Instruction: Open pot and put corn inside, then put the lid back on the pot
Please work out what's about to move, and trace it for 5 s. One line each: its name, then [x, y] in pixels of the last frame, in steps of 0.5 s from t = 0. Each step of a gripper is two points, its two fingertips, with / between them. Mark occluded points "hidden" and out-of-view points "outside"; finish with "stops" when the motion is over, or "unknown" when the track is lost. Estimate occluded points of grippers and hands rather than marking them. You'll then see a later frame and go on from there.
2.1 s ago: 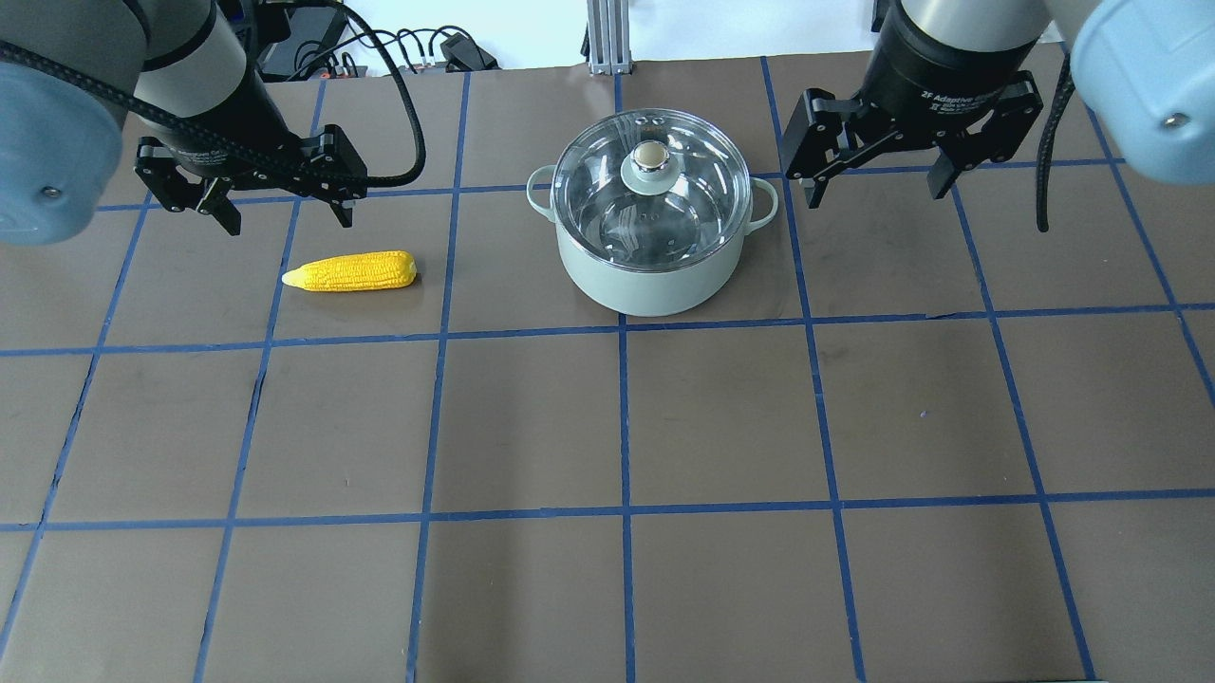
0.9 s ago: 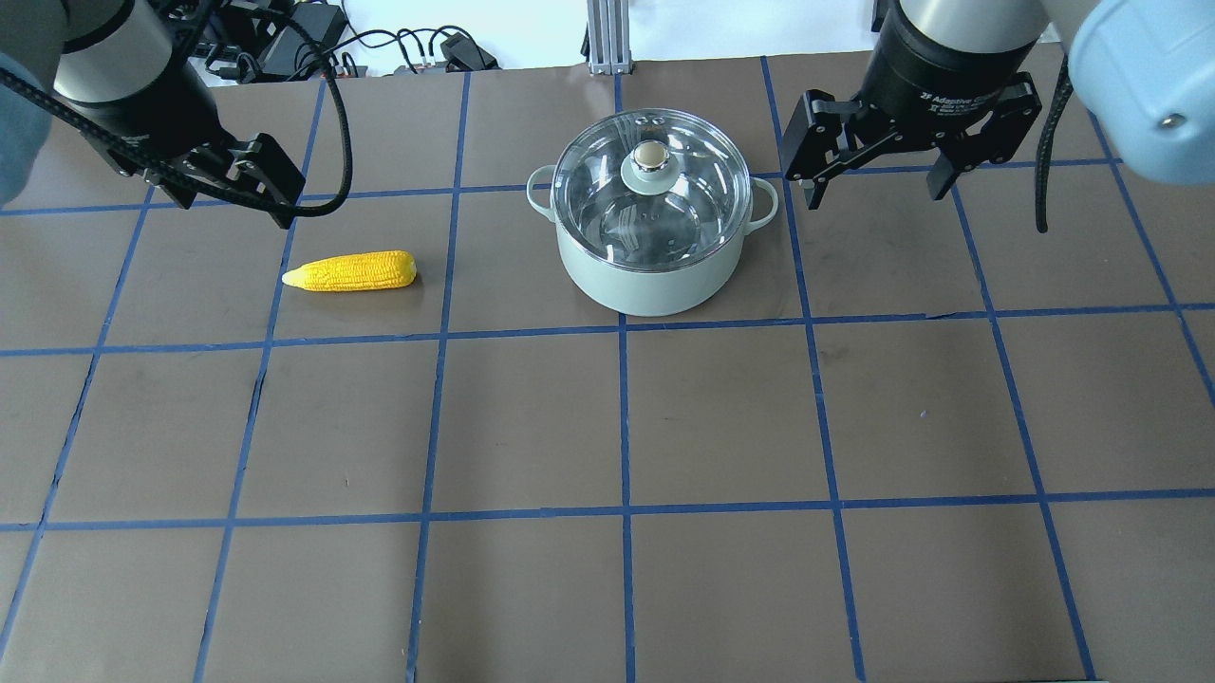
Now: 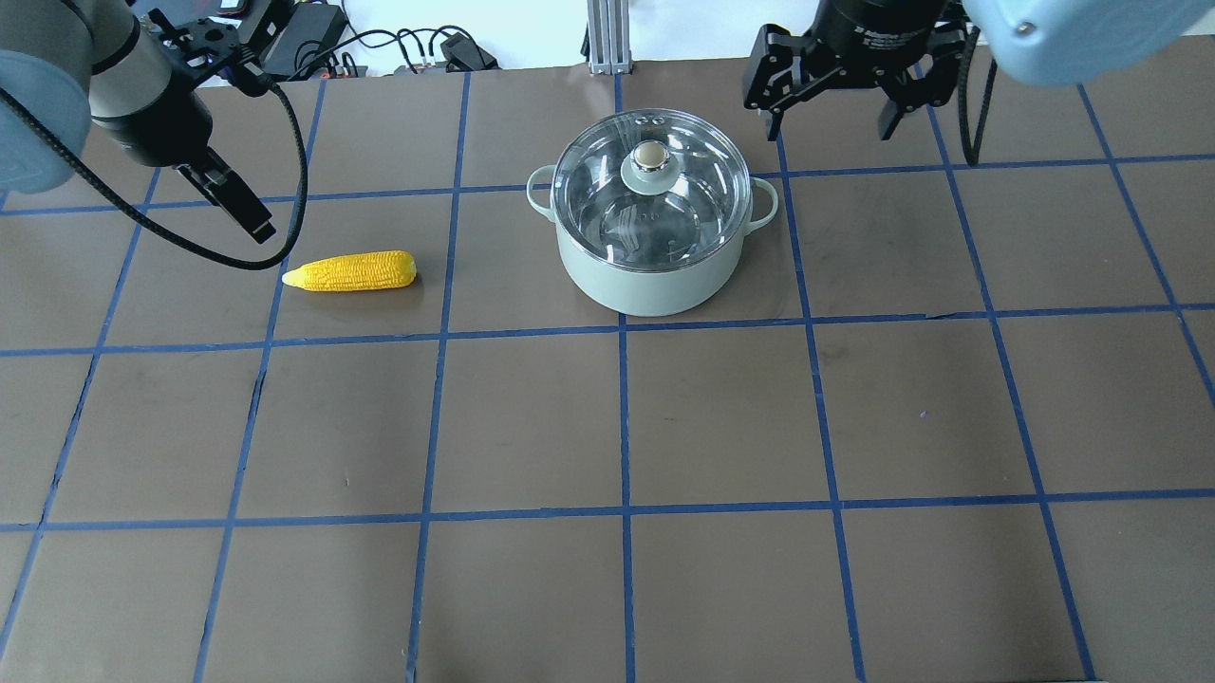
yellow corn cob: [351, 271] [351, 271] [351, 271] [351, 271] [351, 271] [351, 271] [352, 268] [352, 262] [335, 232] [344, 200] [425, 166]
glass pot lid with knob: [651, 188] [651, 188] [651, 188] [651, 188] [651, 188] [651, 188] [651, 188] [650, 188] [656, 181] [702, 168] [781, 189]
robot's left gripper: [207, 190]/[261, 234] [265, 199]/[297, 247] [284, 224]/[298, 273] [303, 225]/[305, 276] [328, 228]/[324, 279] [342, 232]/[337, 283] [352, 242]/[348, 289] [354, 256]/[353, 280] [339, 223]/[340, 248] [338, 199]/[341, 219] [423, 149]/[431, 172]
robot's right gripper: [786, 146]/[891, 141] [690, 119]/[777, 119] [635, 144]/[713, 147] [630, 155]/[704, 155] [635, 159]/[698, 156] [641, 160]/[689, 159] [639, 162]/[687, 162] [638, 163]/[681, 163] [641, 152]/[681, 151] [673, 129]/[719, 125] [786, 142]/[843, 134]

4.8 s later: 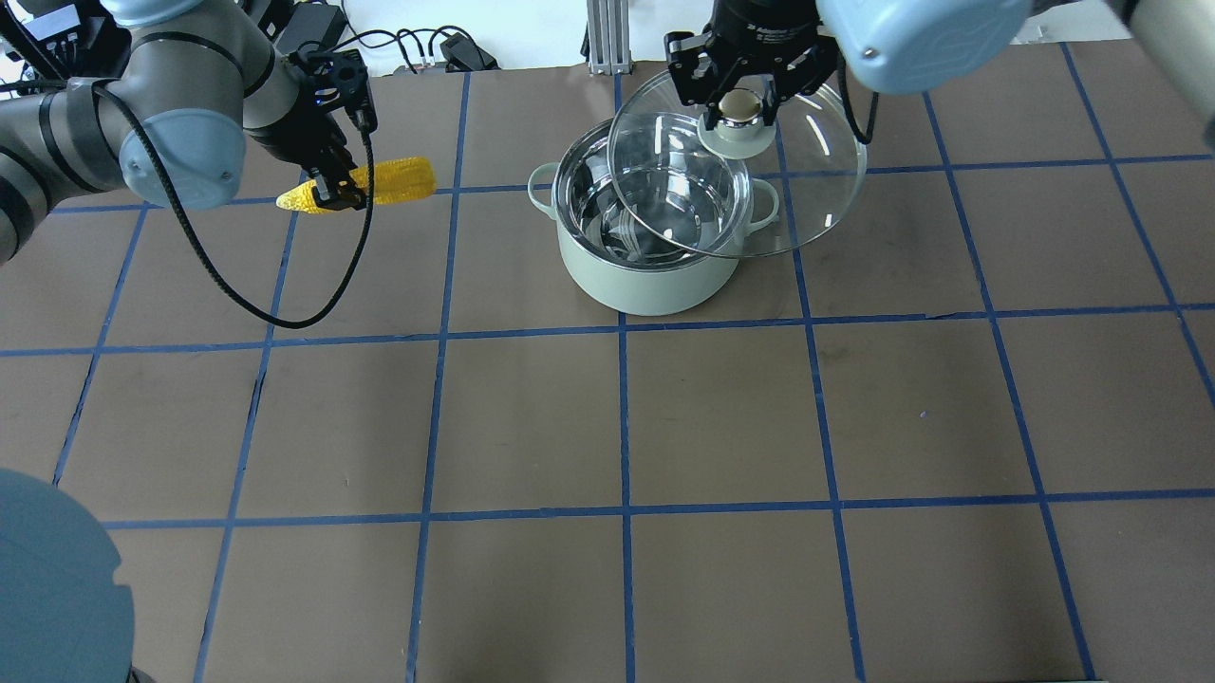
yellow corn cob: [359, 186] [506, 143] [611, 146] [643, 170] [648, 184] [651, 193] stops
glass pot lid with knob: [737, 159] [834, 224] [871, 235] [875, 233] [875, 233] [875, 233] [874, 213] [867, 190] [831, 146] [736, 143] [670, 163]
robot's left gripper: [374, 175]/[379, 197] [490, 127]/[500, 151] [602, 136]/[610, 161] [640, 161]/[646, 185] [641, 162]/[647, 190] [630, 126]/[647, 191] [546, 98]/[581, 164] [398, 105]/[455, 150] [255, 149]/[339, 165] [221, 194]/[314, 201] [222, 219]/[316, 218]
robot's right gripper: [734, 124]/[786, 118] [822, 185]/[880, 176] [847, 193]/[904, 181] [851, 193]/[909, 181] [851, 193]/[909, 182] [850, 192]/[908, 181] [850, 185]/[908, 173] [844, 151]/[901, 140] [822, 110]/[877, 101] [729, 100]/[775, 96] [652, 131]/[694, 131]

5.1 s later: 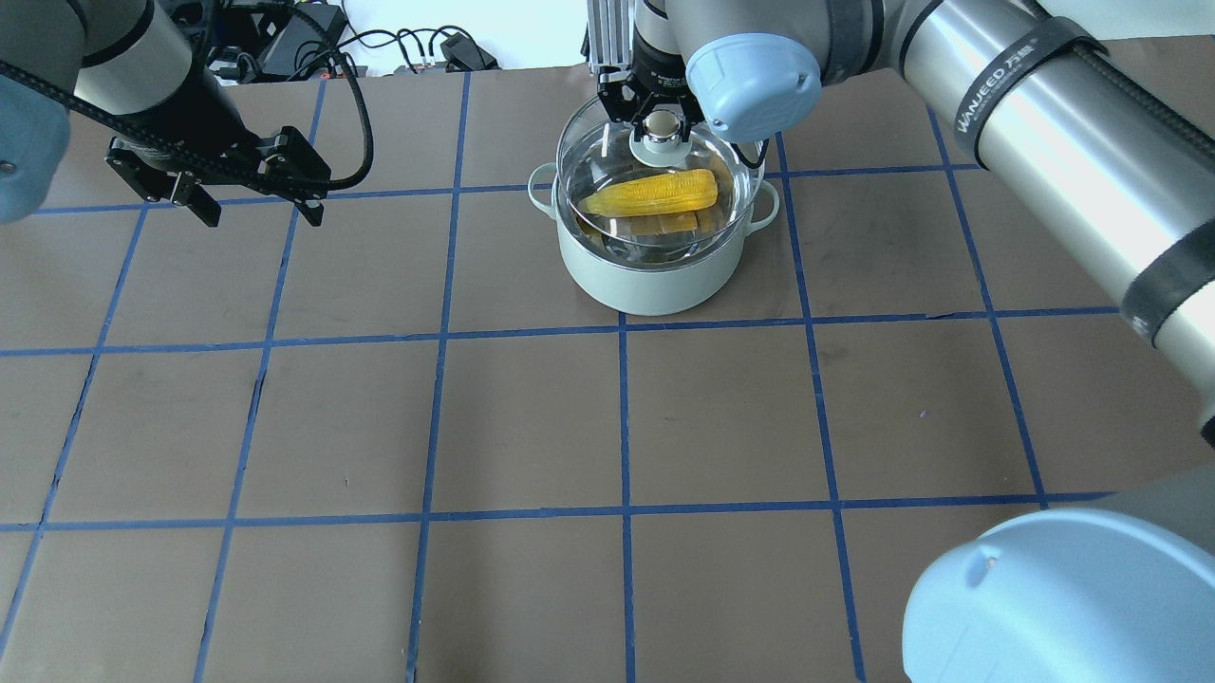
glass pot lid with knob: [659, 169] [658, 175] [657, 180] [657, 186] stops
robot's left gripper: [223, 219]/[317, 218] [226, 219]/[321, 216] [229, 224]/[323, 221] [233, 234]/[327, 231] [234, 239]/[327, 237] [233, 239]/[327, 237] [237, 240]/[330, 237] stops
robot's right gripper: [646, 136]/[687, 135] [643, 147]/[683, 146] [644, 155]/[684, 154] [646, 160]/[685, 161] [646, 162]/[685, 163] [640, 166]/[679, 166] [638, 161]/[677, 161] [637, 161]/[676, 160] [639, 164]/[678, 163] [639, 167]/[681, 166] [626, 147]/[703, 147]

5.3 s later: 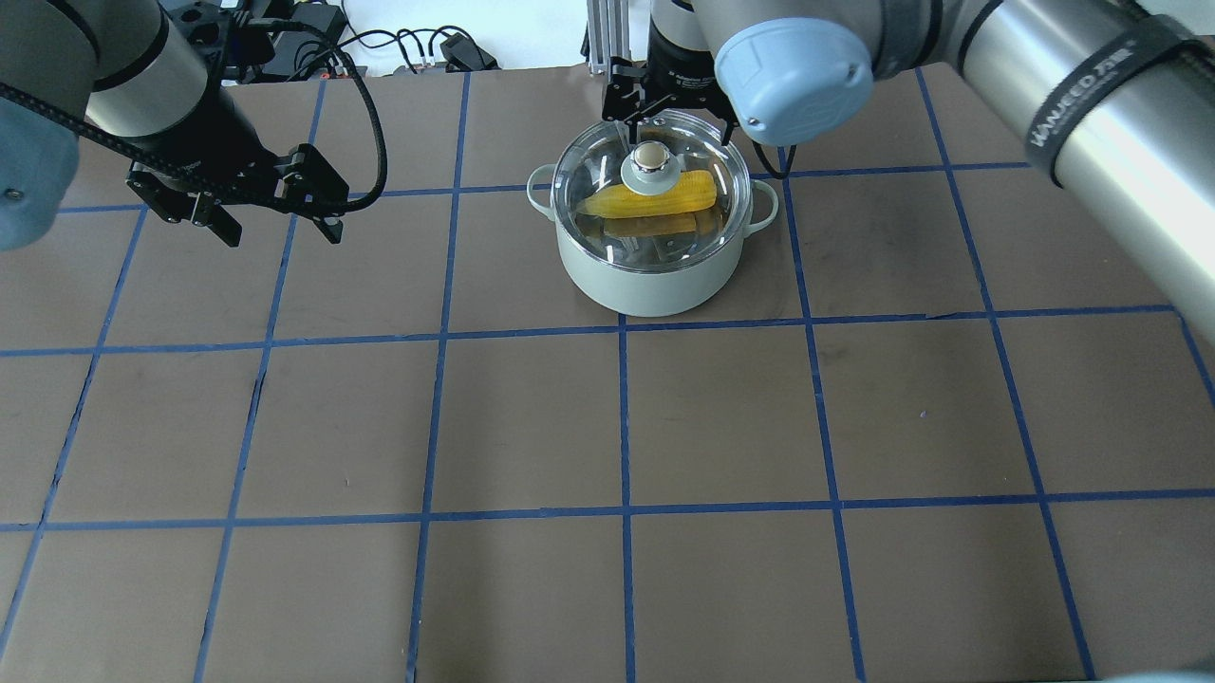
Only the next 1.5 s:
robot's right gripper: [655, 138]/[741, 138] [793, 196]/[901, 192] [820, 230]/[934, 223] [826, 222]/[940, 215]

